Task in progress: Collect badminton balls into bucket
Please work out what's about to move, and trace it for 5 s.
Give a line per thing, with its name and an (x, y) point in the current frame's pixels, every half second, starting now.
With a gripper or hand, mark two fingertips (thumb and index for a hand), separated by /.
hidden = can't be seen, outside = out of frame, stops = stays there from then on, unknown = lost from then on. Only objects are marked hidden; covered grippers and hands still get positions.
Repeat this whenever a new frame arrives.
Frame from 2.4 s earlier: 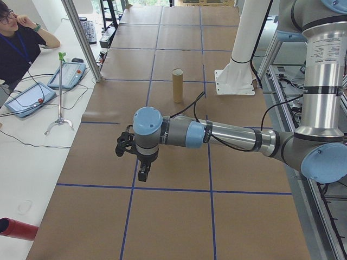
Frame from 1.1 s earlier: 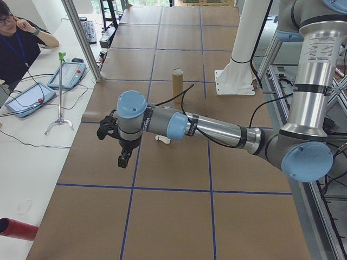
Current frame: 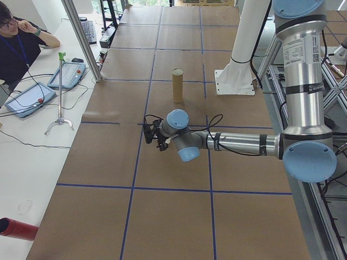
white shuttlecock: (163, 139) (163, 139) (163, 139) (165, 138) (169, 135) (174, 132) (173, 123) (171, 114) (171, 101) (171, 86) (170, 75)
black robot gripper: (161, 151)/(164, 148) (165, 148)/(168, 146) (169, 145)/(172, 143) (172, 142)/(175, 140) (174, 137)/(177, 136) (176, 133)/(179, 132) (174, 123)/(177, 122) (173, 112)/(176, 112) (172, 98)/(175, 98) (171, 81)/(174, 80) (169, 70)/(171, 69)
human hand with wristwatch on the right: (17, 24)/(14, 19) (22, 29)/(20, 28) (27, 34)/(26, 36) (28, 38)/(29, 41) (24, 40)/(27, 44) (21, 42)/(26, 47) (20, 32)/(20, 34) (19, 22)/(15, 20) (16, 17)/(12, 12) stops

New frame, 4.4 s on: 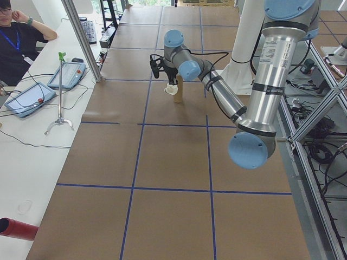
white shuttlecock: (171, 89) (170, 77) (172, 74) (173, 73) (173, 72) (173, 72) (173, 72) (174, 71) (175, 68) (177, 65) (178, 63)
black robot gripper: (172, 85)/(175, 84) (169, 72)/(171, 71) (170, 69)/(172, 68) (172, 67)/(174, 66) (172, 67)/(174, 66) (172, 67)/(174, 66) (172, 67)/(174, 66) (172, 66)/(174, 65) (174, 63)/(176, 62) (175, 60)/(177, 59) (177, 58)/(179, 57)
human hand with wristwatch on the right: (13, 17)/(11, 12) (14, 17)/(11, 13) (14, 18)/(9, 12) (14, 18)/(6, 11) (21, 29)/(17, 26) (34, 45)/(36, 50) (29, 33)/(29, 34) (24, 22)/(22, 21) (22, 19)/(20, 17) (20, 16)/(18, 13) (19, 14)/(17, 10)

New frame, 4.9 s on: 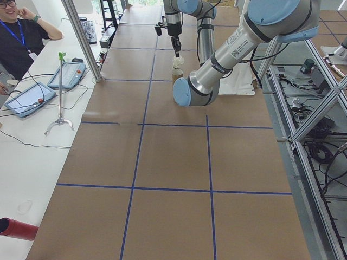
white shuttlecock: (178, 62) (179, 65) (179, 67) (178, 70) (177, 72) hidden hidden hidden (177, 72) stops
black robot gripper: (177, 57)/(178, 56) (178, 60)/(179, 58) (174, 63)/(176, 62) (162, 70)/(163, 68) (149, 78)/(150, 75) (133, 101)/(135, 98) (134, 131)/(136, 128) (143, 164)/(145, 161) (152, 196)/(154, 193) stops
human hand with wristwatch on the right: (19, 14)/(17, 10) (18, 13)/(16, 10) (18, 13)/(15, 9) (18, 13)/(13, 8) (18, 14)/(11, 6) (18, 13)/(10, 6) (16, 12)/(10, 6) (14, 11)/(9, 5) (13, 9)/(9, 4) (35, 32)/(37, 31) (57, 53)/(64, 56)
human hand on the left: (7, 88)/(11, 94) (7, 89)/(10, 94) (6, 89)/(10, 94) (6, 90)/(9, 95) (7, 88)/(10, 93) (30, 56)/(33, 60) (41, 43)/(44, 47) (46, 41)/(50, 44) (50, 39)/(56, 40) (40, 47)/(46, 50) (30, 55)/(35, 59)

